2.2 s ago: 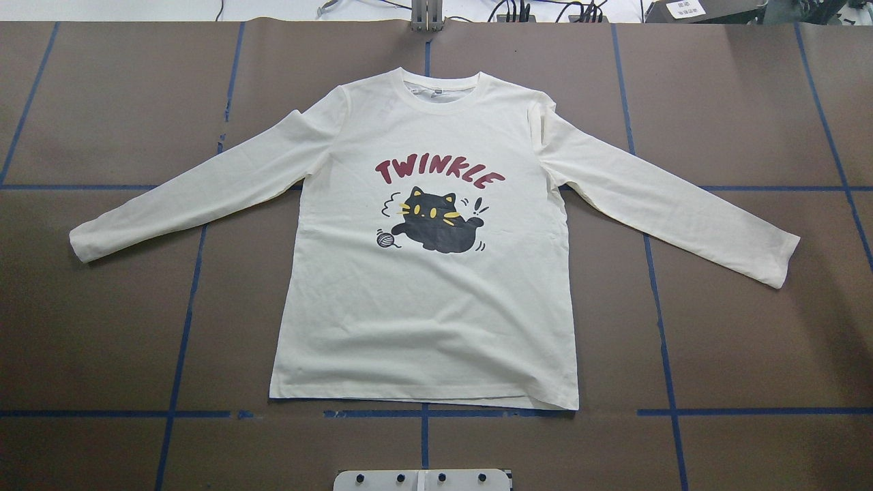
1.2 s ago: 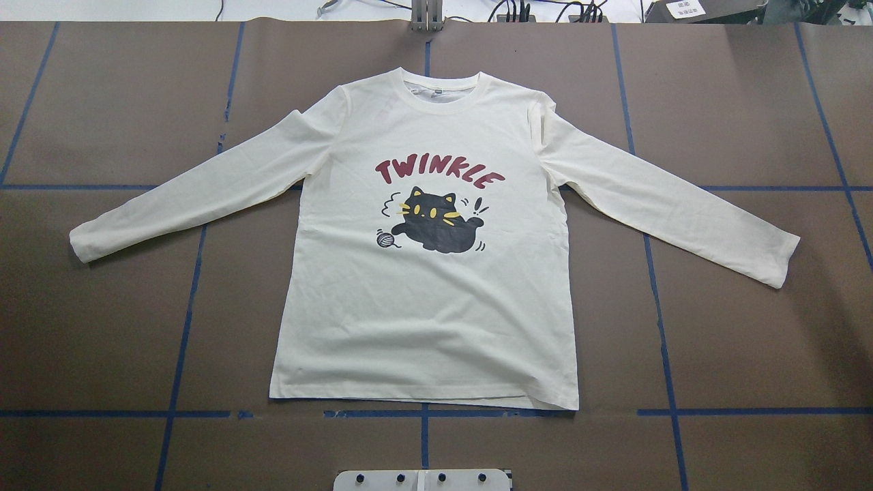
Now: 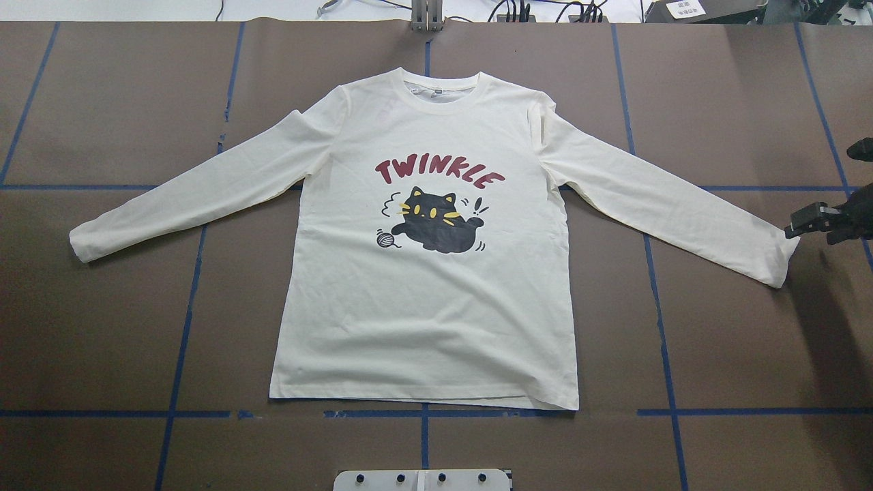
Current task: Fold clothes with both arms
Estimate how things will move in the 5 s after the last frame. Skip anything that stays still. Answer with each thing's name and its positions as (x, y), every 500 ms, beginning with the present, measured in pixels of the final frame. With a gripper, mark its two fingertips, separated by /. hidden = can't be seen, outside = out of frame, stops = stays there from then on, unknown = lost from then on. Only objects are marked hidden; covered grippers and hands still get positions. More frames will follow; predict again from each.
white long-sleeved shirt: (428, 233) (428, 233) (428, 233) (420, 233) (407, 233) (402, 236) stops
robot's left gripper: outside outside outside outside outside outside outside outside/(16, 222) (31, 219)/(74, 219) (54, 231)/(84, 230) (64, 237)/(89, 237)
robot's right gripper: (789, 235)/(830, 241) (779, 237)/(805, 240) (776, 232)/(777, 232) (700, 201)/(701, 201) (492, 142)/(492, 142) (301, 160)/(302, 160) (263, 154)/(294, 168) (326, 117)/(374, 151) (484, 104)/(528, 143) (528, 122)/(571, 158) (528, 124)/(571, 160)

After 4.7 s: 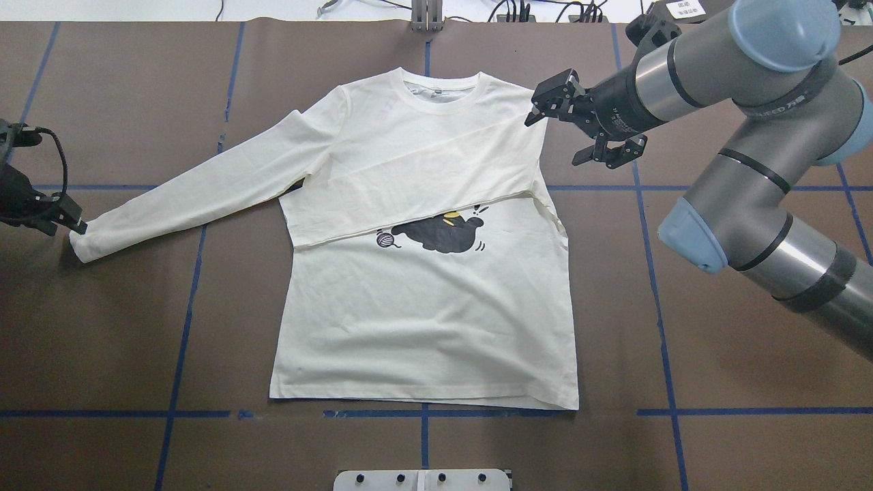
white long-sleeved shirt: (401, 237) (401, 237) (403, 237) (414, 238) (424, 241) stops
robot's left gripper: (57, 233)/(86, 232) (73, 238)/(84, 238) (98, 225)/(99, 225) (260, 190)/(261, 190) (491, 171)/(492, 171) (554, 179)/(555, 179) (503, 169)/(540, 150) (375, 209)/(416, 190) (334, 221)/(376, 204) stops
robot's right gripper: (529, 123)/(572, 159) (528, 124)/(571, 160) (535, 123)/(579, 160) (665, 97)/(707, 135) (810, 93)/(846, 128) (836, 103)/(872, 137) (748, 149)/(789, 181) (601, 248)/(647, 277) (550, 368)/(593, 393) (557, 403)/(595, 424) (559, 407)/(577, 418)

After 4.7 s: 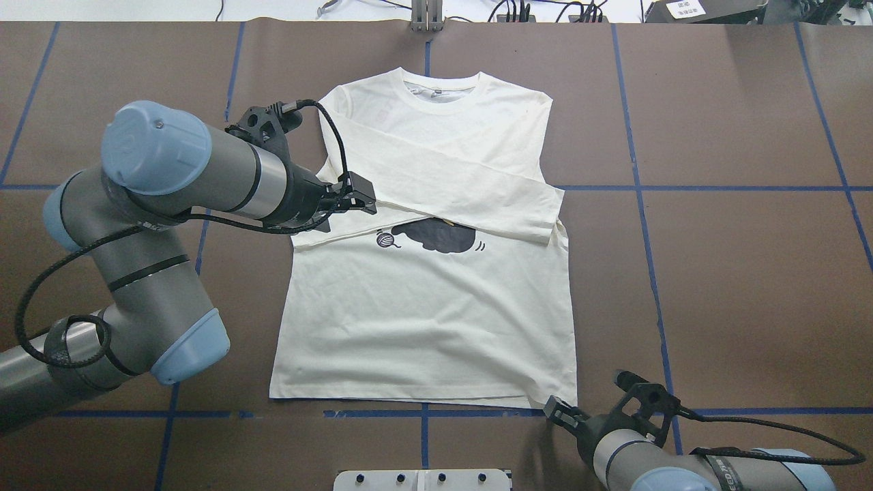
robot's left gripper: (331, 224)/(373, 207) (330, 226)/(372, 209) (321, 239)/(362, 220) (259, 354)/(301, 333) (252, 411)/(292, 392) (260, 414)/(294, 398) (259, 407)/(290, 393) (262, 404)/(289, 392) (272, 398)/(288, 391) (291, 389)/(292, 388) (288, 423)/(288, 422)
robot's right gripper: (556, 403)/(592, 424) (567, 411)/(567, 411) (564, 400)/(564, 400) (574, 397)/(574, 397) (577, 398)/(577, 398) (578, 398)/(578, 398) (577, 400)/(577, 400) (577, 400)/(577, 400) (577, 400)/(577, 400) (576, 401)/(576, 401) (602, 425)/(602, 425)

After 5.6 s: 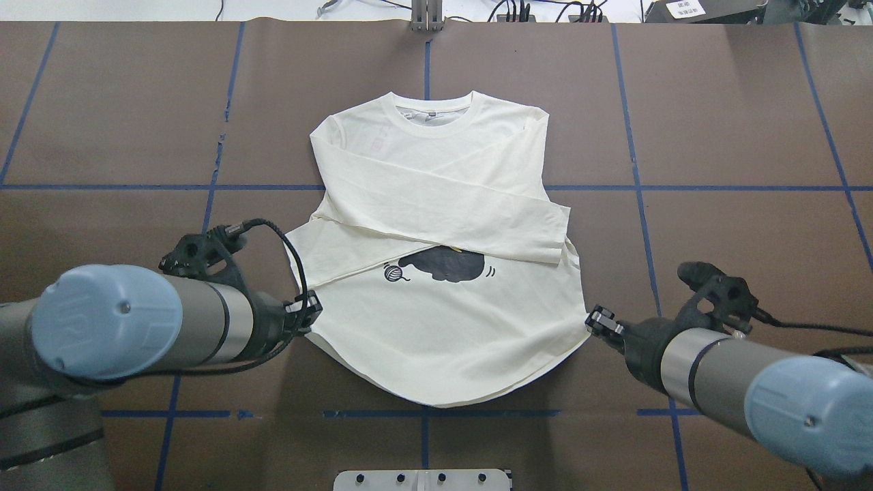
white long-sleeved shirt: (436, 248) (434, 201) (434, 186) (432, 178) stops
robot's left gripper: (304, 319)/(305, 319) (301, 181)/(301, 181) (316, 130)/(317, 129) (308, 121)/(308, 120) (303, 119)/(304, 119) (288, 114)/(298, 109) (295, 117)/(312, 108) (294, 119)/(311, 109) (279, 88)/(297, 77) (274, 83)/(292, 72) (273, 84)/(290, 73)
robot's right gripper: (592, 322)/(592, 322) (573, 203)/(573, 203) (562, 150)/(562, 150) (549, 127)/(549, 127) (541, 117)/(542, 117) (534, 113)/(549, 121) (531, 131)/(554, 145) (545, 193)/(573, 212) (545, 207)/(572, 226) (549, 219)/(576, 237) (554, 234)/(579, 251)

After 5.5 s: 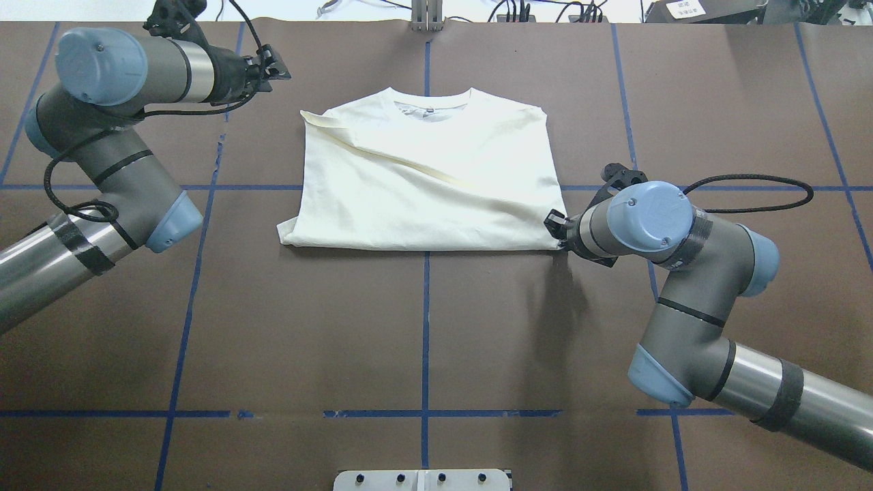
white long-sleeved shirt: (427, 175) (465, 237) (504, 300) (532, 346) (532, 346) (532, 346) (515, 324) (483, 282) (453, 241) stops
robot's left gripper: (271, 86)/(288, 74) (271, 91)/(288, 80) (316, 128)/(332, 117) (333, 213)/(360, 183) (354, 313)/(386, 287) (360, 337)/(386, 317) (373, 309)/(374, 308) (356, 240)/(357, 240) (358, 117)/(360, 116) (345, 118)/(373, 99) (339, 131)/(366, 112)
robot's right gripper: (561, 242)/(569, 247) (568, 288)/(569, 288) outside (566, 467)/(604, 479) (574, 301)/(624, 331) (582, 275)/(630, 306) (586, 274)/(634, 306) (588, 274)/(635, 306) (577, 266)/(624, 298) (535, 265)/(581, 296) (514, 315)/(555, 337)

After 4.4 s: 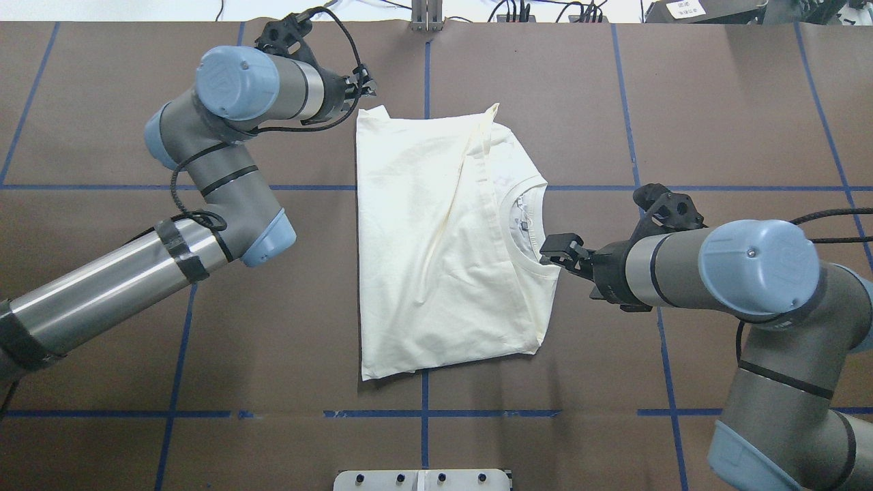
white long-sleeved shirt: (453, 241) (453, 241) (453, 241) (453, 241) (453, 241) (454, 246) (454, 251) (458, 262) stops
robot's left gripper: (352, 107)/(371, 94) (340, 130)/(367, 110) (336, 135)/(363, 116) (336, 139)/(363, 120) (336, 140)/(363, 120) (336, 140)/(362, 120) (341, 200)/(367, 177) (348, 349)/(377, 326) (350, 410)/(380, 388) (352, 406)/(379, 386) (353, 393)/(379, 373)
robot's right gripper: (545, 261)/(591, 292) (517, 305)/(559, 330) (515, 326)/(553, 345) (519, 329)/(555, 347) (520, 334)/(541, 344) (526, 335)/(529, 336) (528, 346)/(530, 347) (529, 363)/(531, 364) stops

